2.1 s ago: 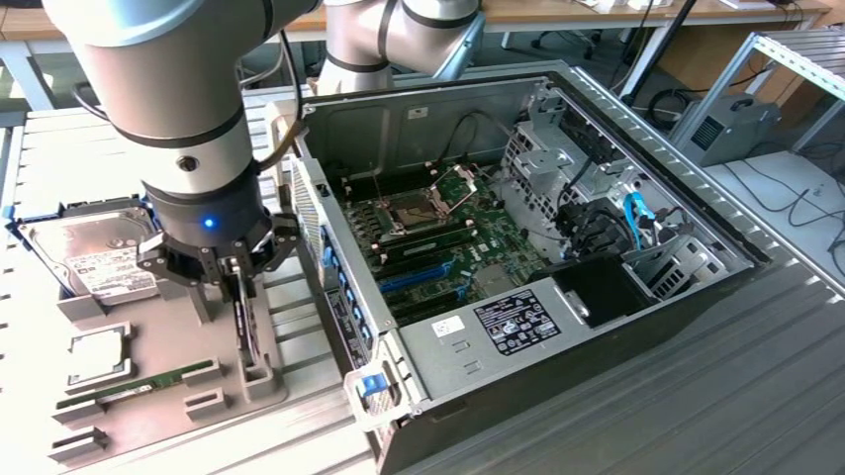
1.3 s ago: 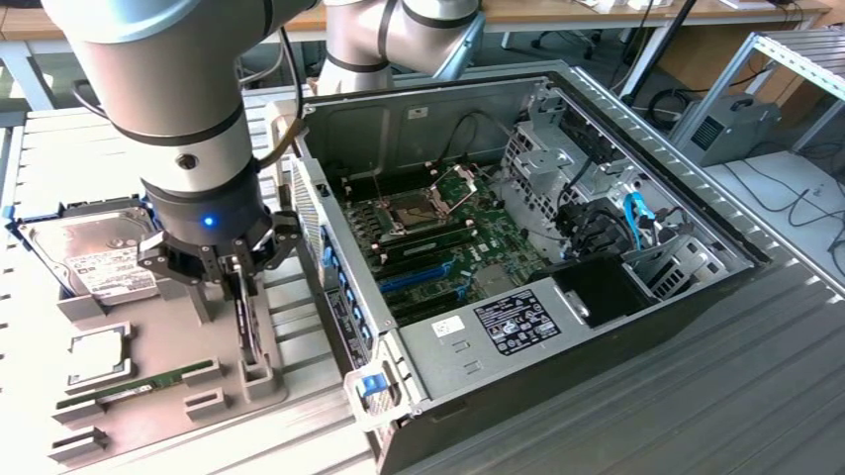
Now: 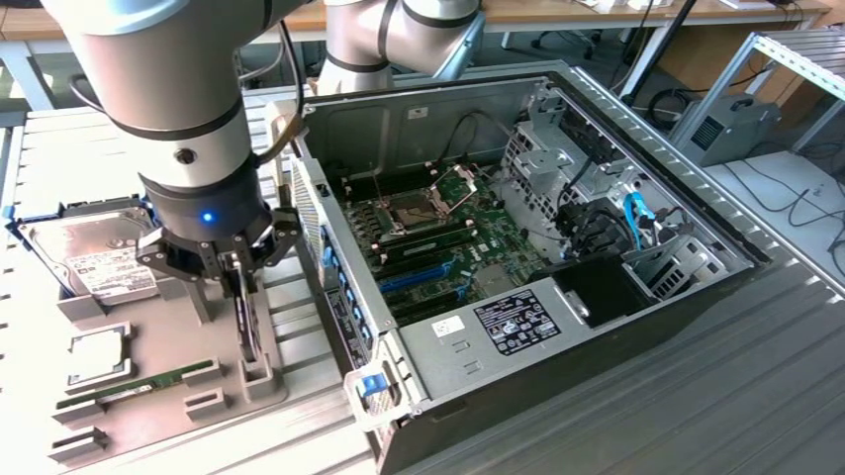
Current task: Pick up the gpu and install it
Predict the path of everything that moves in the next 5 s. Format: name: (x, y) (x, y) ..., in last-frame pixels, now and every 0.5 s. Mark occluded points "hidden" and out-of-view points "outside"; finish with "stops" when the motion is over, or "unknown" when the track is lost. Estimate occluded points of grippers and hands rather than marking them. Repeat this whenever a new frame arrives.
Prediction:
graphics card: (244, 311) (243, 309) (243, 307) (243, 306) (243, 305) (243, 304) (242, 303) (242, 302) (241, 299) (240, 295) (239, 291)

